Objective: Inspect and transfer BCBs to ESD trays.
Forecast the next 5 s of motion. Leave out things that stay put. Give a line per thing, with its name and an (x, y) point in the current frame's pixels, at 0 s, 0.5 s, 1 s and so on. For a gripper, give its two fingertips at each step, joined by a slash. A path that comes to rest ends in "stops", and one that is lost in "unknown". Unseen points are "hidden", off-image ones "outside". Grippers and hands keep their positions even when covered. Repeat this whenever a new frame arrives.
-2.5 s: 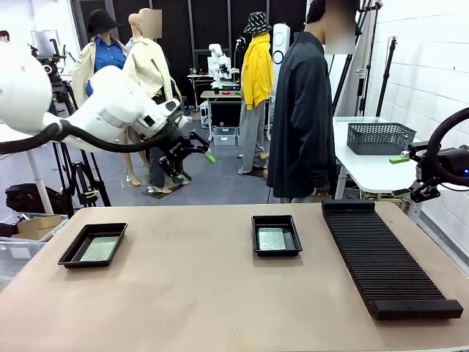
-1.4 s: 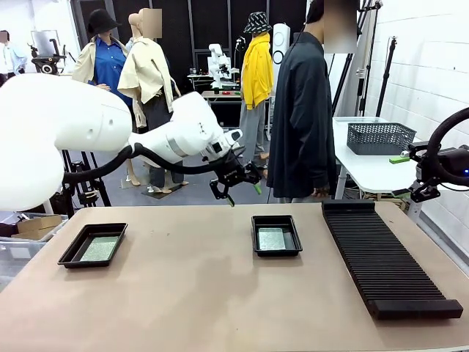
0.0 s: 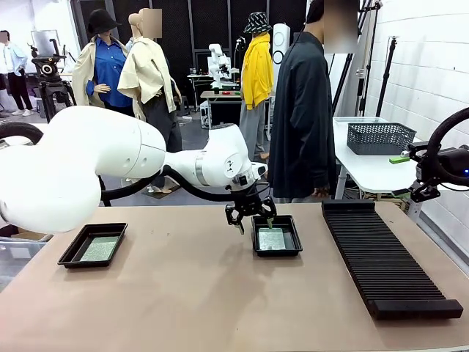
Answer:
black tray with green circuit board: (276, 235) (276, 235) (276, 235) (275, 236) (274, 237) (267, 237) (247, 238) (224, 243) (202, 243) (181, 243) (163, 244)
robot's left gripper: (271, 226)/(245, 231) (268, 232)/(247, 236) (263, 234)/(253, 235) (256, 237)/(255, 237) (256, 237)/(255, 237) (252, 235)/(251, 235) (229, 239)/(228, 239) (205, 244)/(204, 244) (184, 247)/(183, 247) (161, 247)/(160, 247) (143, 247)/(142, 247)

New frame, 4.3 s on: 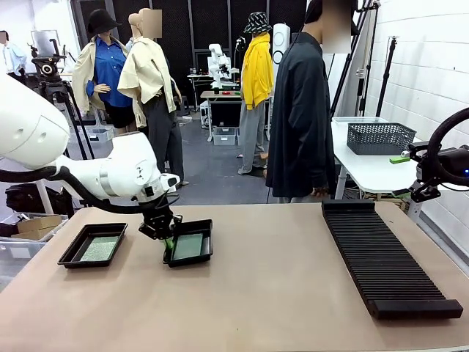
black tray with green circuit board: (190, 243) (167, 243) (157, 245) stops
robot's left gripper: (171, 247)/(171, 247) (147, 247)/(147, 247) (138, 248)/(137, 248) (136, 248)/(135, 248) (141, 243)/(127, 246) (147, 229)/(120, 235) (148, 228)/(119, 235) (148, 228)/(119, 235) (148, 228)/(119, 235) (149, 224)/(121, 233) (135, 198)/(115, 216)

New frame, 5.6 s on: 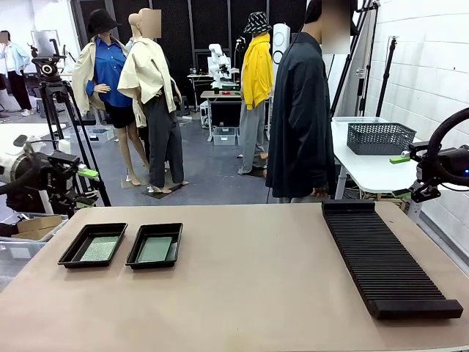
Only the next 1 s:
robot's left gripper: (93, 178)/(91, 204) (83, 178)/(84, 206) (83, 178)/(84, 206)

